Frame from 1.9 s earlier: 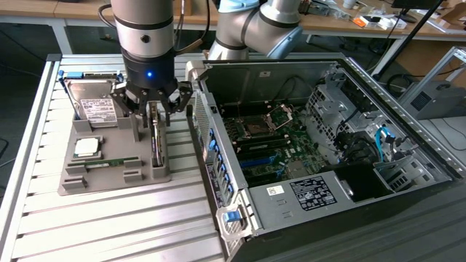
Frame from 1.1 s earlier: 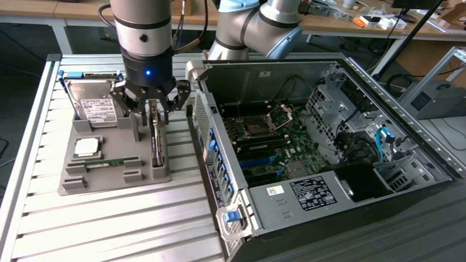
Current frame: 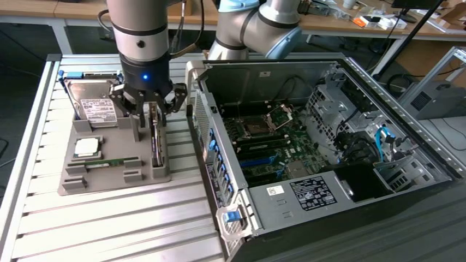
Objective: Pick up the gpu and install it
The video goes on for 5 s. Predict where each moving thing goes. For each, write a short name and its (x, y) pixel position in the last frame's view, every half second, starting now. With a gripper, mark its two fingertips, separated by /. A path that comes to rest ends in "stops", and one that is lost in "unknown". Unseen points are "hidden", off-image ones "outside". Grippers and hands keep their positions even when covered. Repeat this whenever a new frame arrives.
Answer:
gripper: (163, 123)/(143, 124) (163, 126)/(144, 127) (163, 127)/(144, 128) (163, 130)/(144, 131) (163, 130)/(144, 131) (163, 130)/(144, 131) (159, 130)/(148, 131) stops

